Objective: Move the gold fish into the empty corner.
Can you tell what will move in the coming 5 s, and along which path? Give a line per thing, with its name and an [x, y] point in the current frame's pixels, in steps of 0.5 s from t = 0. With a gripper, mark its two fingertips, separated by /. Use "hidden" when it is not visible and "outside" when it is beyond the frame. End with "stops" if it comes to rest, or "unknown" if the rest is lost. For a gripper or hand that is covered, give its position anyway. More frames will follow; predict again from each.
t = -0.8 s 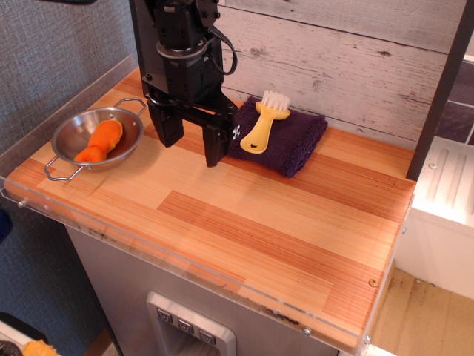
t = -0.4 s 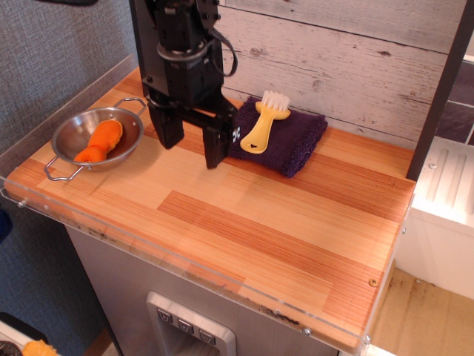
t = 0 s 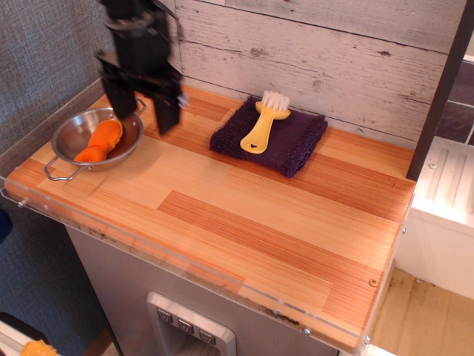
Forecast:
orange plush goldfish: [101, 142] [101, 142] [101, 142] [99, 142] [118, 142] [176, 142] [234, 142] [266, 175] [299, 208] [312, 227] [311, 238]
black robot gripper: [123, 118]/[164, 133] [94, 125]/[134, 141] [76, 137]/[115, 151] [77, 151]/[111, 161] [104, 153]/[126, 161] [161, 155]/[187, 162] [218, 156]/[247, 163] [249, 188]/[280, 197] [279, 220]/[313, 231] [276, 220]/[319, 234] [251, 199]/[308, 216]

